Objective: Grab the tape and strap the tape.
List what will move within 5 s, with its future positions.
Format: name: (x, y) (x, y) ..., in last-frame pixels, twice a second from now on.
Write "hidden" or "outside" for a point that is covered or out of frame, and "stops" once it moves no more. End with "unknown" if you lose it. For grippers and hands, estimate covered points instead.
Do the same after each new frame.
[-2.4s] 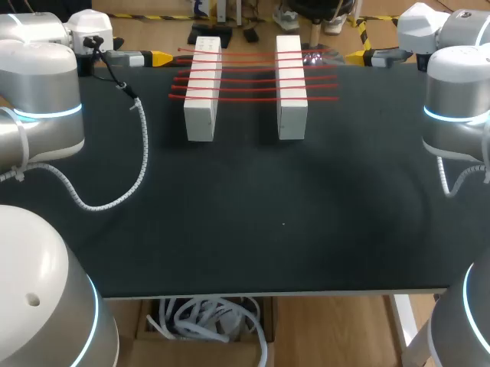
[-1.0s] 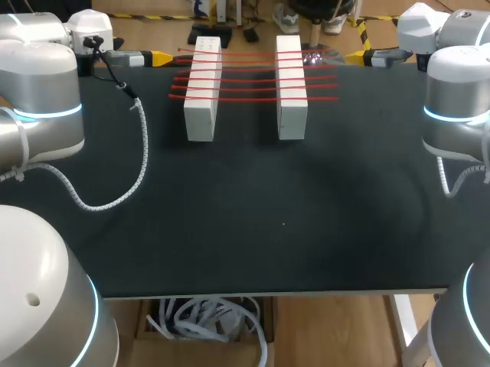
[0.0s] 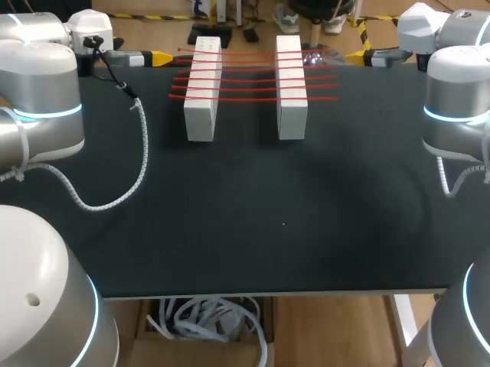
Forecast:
robot's left gripper: (145, 49) (144, 48) (140, 59) (139, 59) (138, 57) (131, 68) (138, 89) (145, 91) (150, 88) (154, 90) (158, 92)

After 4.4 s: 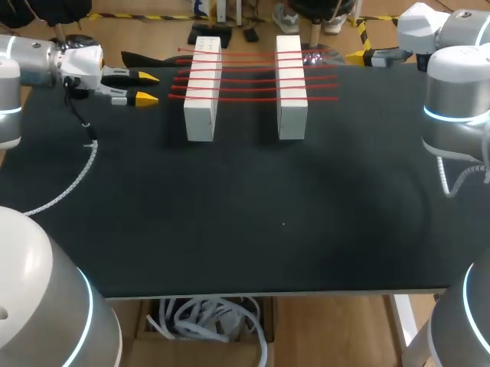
red zip tie: (253, 99) (253, 99) (253, 99) (253, 99) (253, 99) (253, 99) (253, 99) (253, 99) (253, 100) (253, 100) (247, 92)
robot's left gripper: (153, 89) (158, 92) (158, 92) (160, 94) (163, 94) (165, 94) (169, 94) (169, 95) (168, 96) (168, 94) (160, 81)

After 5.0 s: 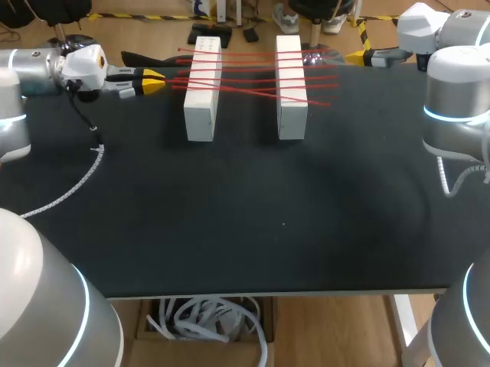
red zip tie: (247, 92) (242, 88) (245, 83) (246, 79) (251, 72) (258, 65) (265, 58) (271, 42) (278, 26) (281, 14) (279, 23)
robot's left gripper: (160, 81) (155, 75) (158, 67) (155, 62) (155, 62) (159, 55) (168, 46) (175, 31) (176, 12) (175, 5) (175, 5)

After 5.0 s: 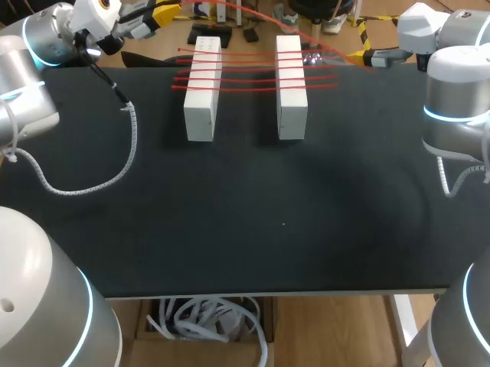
red zip tie: (279, 23) (279, 21) (283, 10) (280, 16) stops
robot's right gripper: (371, 41) (371, 41) (371, 41) (371, 41) (381, 38) (387, 50) (368, 68) (360, 83) (354, 88) (359, 87) (353, 90)

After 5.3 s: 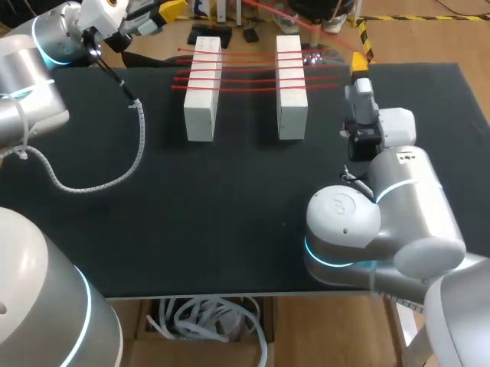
robot's right gripper: (352, 90) (356, 85) (349, 68) (353, 47) (356, 41) stops

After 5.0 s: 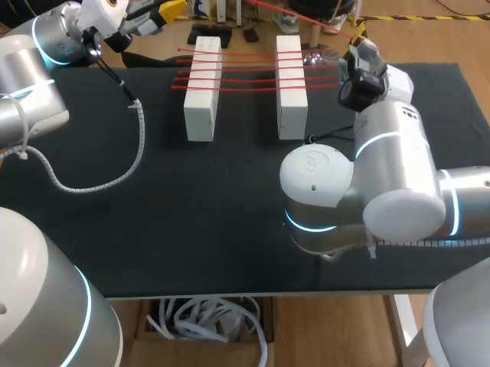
red zip tie: (283, 10) (286, 7) (285, 13) (283, 25) (279, 36) (277, 53) (279, 61) stops
robot's left gripper: (181, 1) (183, 6) (182, 7) outside (181, 6) (203, 4) (214, 15) stops
robot's right gripper: (356, 43) (356, 43) (356, 43) (356, 43) (356, 43) (356, 43) (356, 43) (356, 43) (356, 43) (353, 38) (348, 20)

